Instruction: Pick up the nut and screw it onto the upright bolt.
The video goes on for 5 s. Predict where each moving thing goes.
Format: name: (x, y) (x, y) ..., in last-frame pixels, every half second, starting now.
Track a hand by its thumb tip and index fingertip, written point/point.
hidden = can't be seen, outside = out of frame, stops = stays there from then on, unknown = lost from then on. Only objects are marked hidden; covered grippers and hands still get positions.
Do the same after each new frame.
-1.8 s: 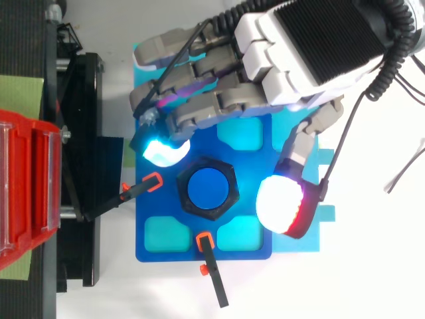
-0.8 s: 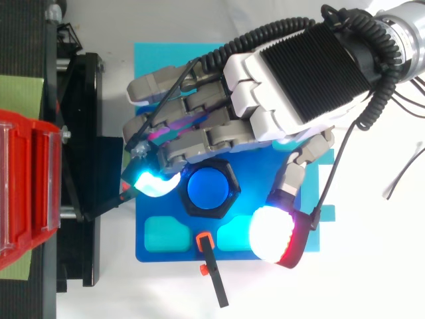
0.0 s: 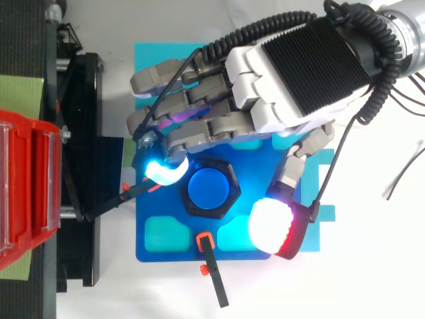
five-fingered robot hand: (266, 233)/(167, 175) (267, 227)/(172, 167) (268, 214)/(180, 156) (270, 204)/(191, 149) (274, 204)/(185, 150) (280, 209)/(166, 155) (277, 231)/(157, 179) (274, 235)/(159, 183) (273, 223)/(167, 168) (275, 209)/(187, 154) (271, 202)/(191, 152)

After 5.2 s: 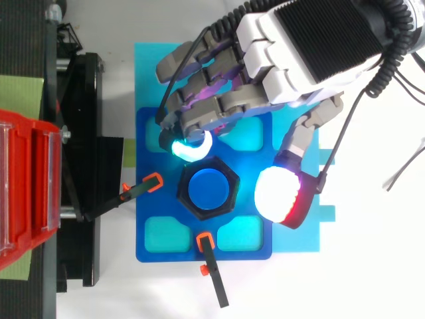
five-fingered robot hand: (272, 202)/(193, 151) (272, 213)/(184, 162) (272, 225)/(175, 173) (272, 236)/(166, 183) (273, 223)/(173, 168) (273, 208)/(188, 155) (278, 198)/(196, 146) (294, 190)/(198, 139) (297, 189)/(195, 141) (288, 196)/(189, 150) (279, 203)/(183, 159)

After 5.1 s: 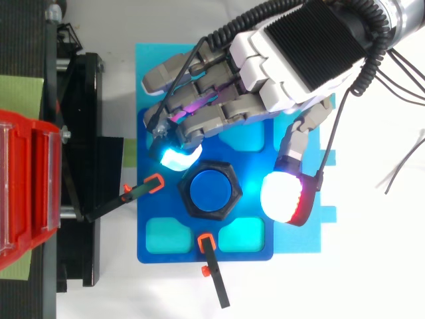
five-fingered robot hand: (277, 204)/(181, 161) (278, 202)/(185, 157) (278, 202)/(185, 157) (279, 201)/(184, 157) (297, 200)/(175, 157) (322, 177)/(182, 122) (307, 118)/(189, 55) (290, 54)/(196, 9) (279, 10)/(199, 0) outside outside

